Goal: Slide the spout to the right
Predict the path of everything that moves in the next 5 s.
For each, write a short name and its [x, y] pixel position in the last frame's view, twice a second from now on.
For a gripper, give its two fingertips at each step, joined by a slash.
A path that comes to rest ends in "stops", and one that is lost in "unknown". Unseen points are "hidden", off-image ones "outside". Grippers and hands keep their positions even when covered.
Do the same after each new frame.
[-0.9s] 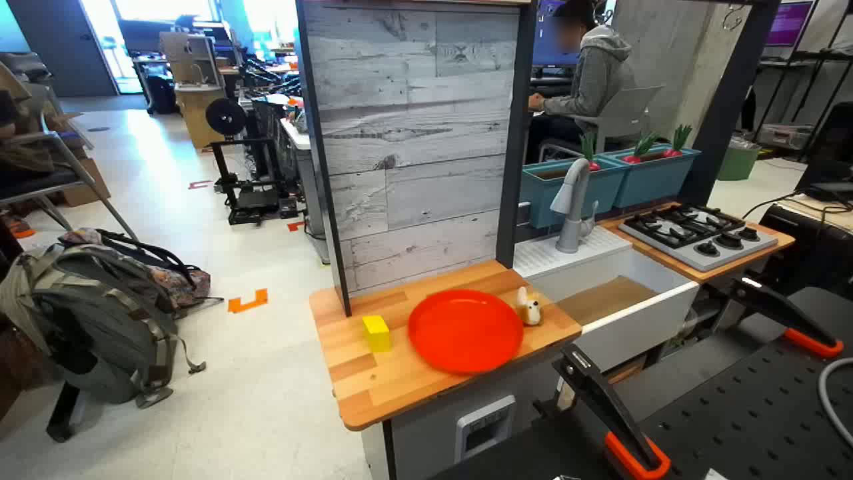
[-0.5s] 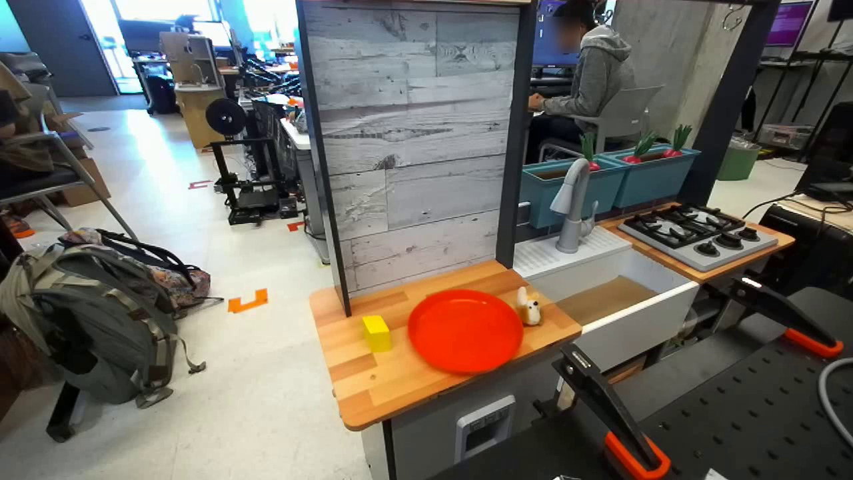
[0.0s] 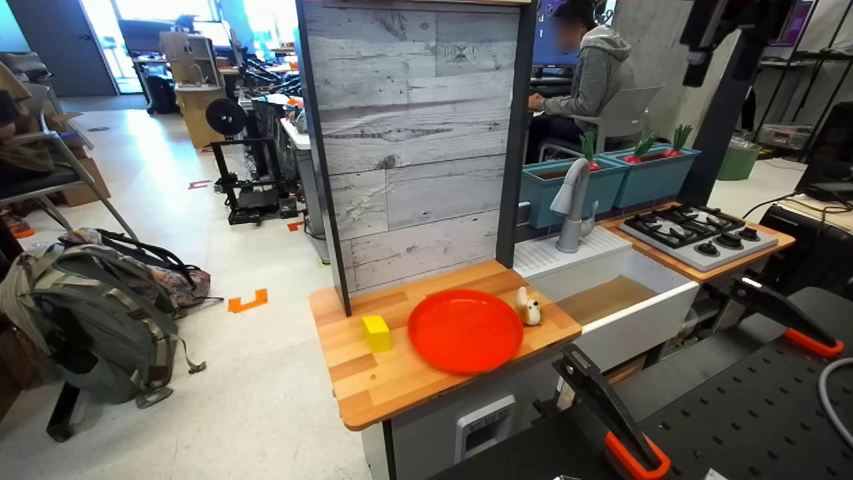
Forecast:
gripper: [739, 81]/[694, 86] [651, 138]/[603, 133] [626, 154]/[581, 143] [621, 164]/[577, 154] [619, 172]/[574, 159] [603, 182]/[558, 165] [577, 186]/[551, 174] [570, 186]/[559, 181] [583, 188]/[571, 184] [602, 187]/[589, 185] [613, 185]/[601, 186]

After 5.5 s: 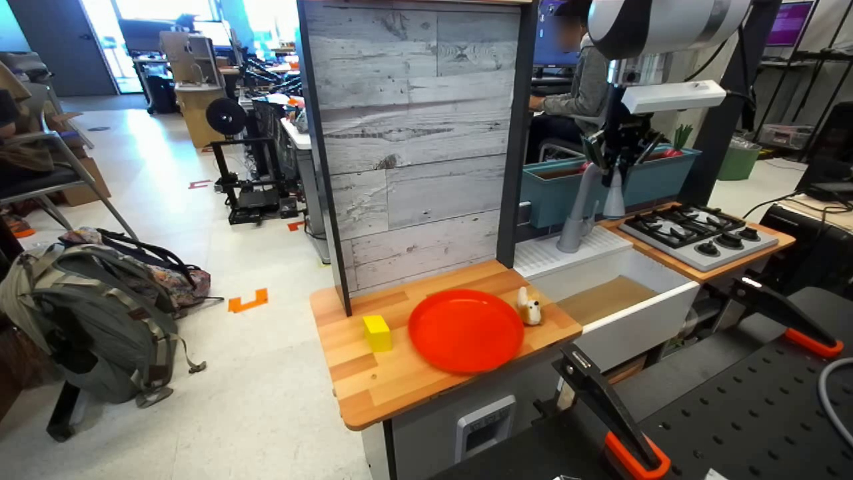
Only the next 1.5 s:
gripper: [618, 184]/[606, 186] [640, 181]/[607, 186] [645, 176]/[606, 180] [660, 135]/[619, 132]

